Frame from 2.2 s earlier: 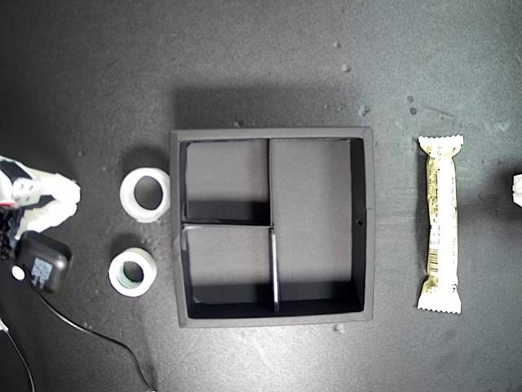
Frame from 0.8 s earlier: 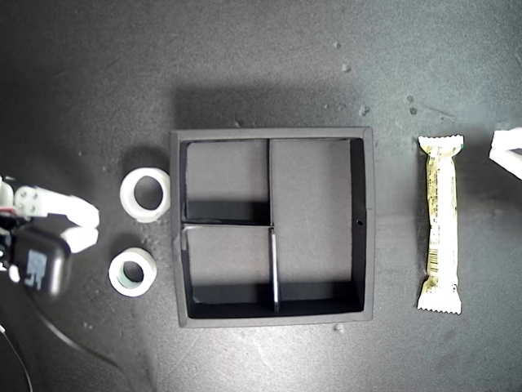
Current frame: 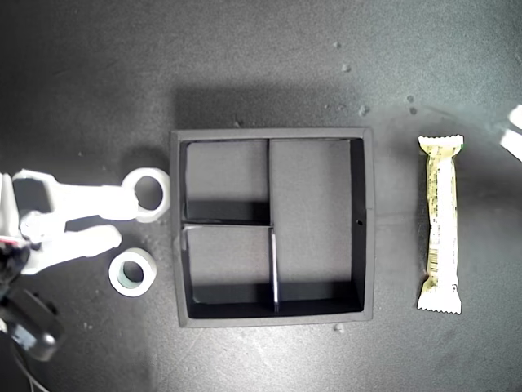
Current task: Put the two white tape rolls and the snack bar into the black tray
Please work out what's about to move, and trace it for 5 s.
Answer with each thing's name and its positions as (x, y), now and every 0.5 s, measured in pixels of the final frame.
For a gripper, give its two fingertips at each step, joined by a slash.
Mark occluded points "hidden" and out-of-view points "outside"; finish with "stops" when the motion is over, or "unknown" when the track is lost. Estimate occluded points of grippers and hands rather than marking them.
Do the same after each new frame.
larger white tape roll: (146, 194) (148, 194) (153, 195) (158, 196) (156, 195) (144, 190) (221, 180) hidden hidden (230, 179) (230, 179)
yellow-green wrapped snack bar: (441, 224) (441, 224) (441, 224) (441, 224) (442, 224) (444, 224) (445, 256) (382, 287) (338, 265) (339, 237) (342, 234)
black divided tray: (273, 226) (273, 226) (276, 226) (281, 225) (281, 225) (281, 225) (281, 225) (280, 225) (282, 226) (289, 229) (290, 229)
robot's left gripper: (126, 233)/(134, 216) (116, 218)/(128, 202) (127, 218)/(140, 203) (135, 226)/(147, 213) (139, 207)/(148, 195) (135, 208)/(136, 206) (212, 193)/(213, 192) (208, 187)/(209, 186) (207, 189)/(216, 177) (163, 195)/(184, 166) (114, 319)/(126, 297)
robot's right gripper: (508, 139)/(512, 129) (464, 242)/(442, 224) (480, 240)/(453, 225) (480, 243)/(454, 229) (489, 244)/(460, 230) (458, 229)/(430, 218) (459, 260)/(450, 257) (354, 282)/(345, 282) (345, 273)/(309, 273) (407, 232)/(363, 225) outside

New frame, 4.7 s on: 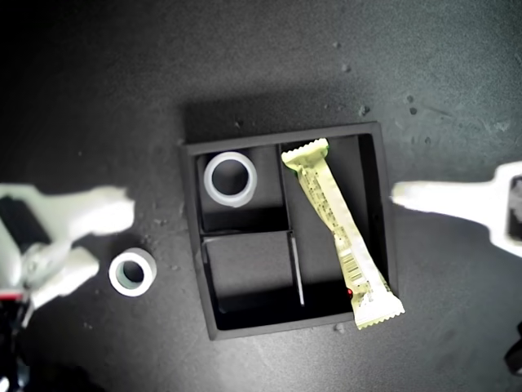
smaller white tape roll: (132, 272) (132, 272) (138, 271) (137, 270) (136, 270) (127, 268) (116, 265) (129, 266) (215, 268) (251, 270) (257, 281)
robot's left gripper: (102, 255)/(119, 227) (114, 328)/(125, 307) (119, 316)/(128, 296) (116, 307)/(125, 287) (127, 307)/(137, 287) (126, 310)/(136, 291) (122, 286)/(126, 276) (116, 280)/(117, 277) (230, 294)/(232, 292) (232, 293)/(239, 283) (209, 322)/(233, 291)
robot's right gripper: (442, 203)/(410, 190) outside outside outside outside outside outside (491, 187)/(491, 187) (489, 173)/(489, 173) stops

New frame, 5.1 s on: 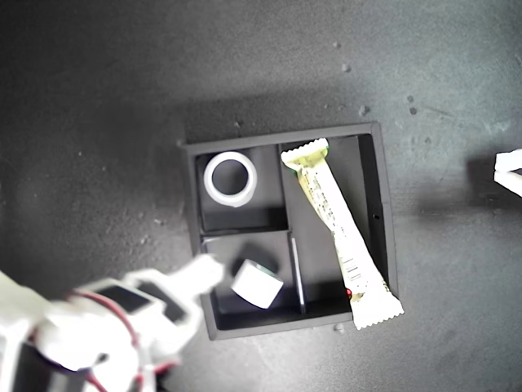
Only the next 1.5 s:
smaller white tape roll: (258, 283) (268, 290) stops
robot's left gripper: (174, 309)/(194, 280) (51, 207)/(51, 207) (64, 200)/(64, 200) (62, 200)/(63, 199)
robot's right gripper: (494, 174)/(494, 174) (512, 175)/(512, 174) (514, 182)/(515, 177) (514, 191)/(514, 186)

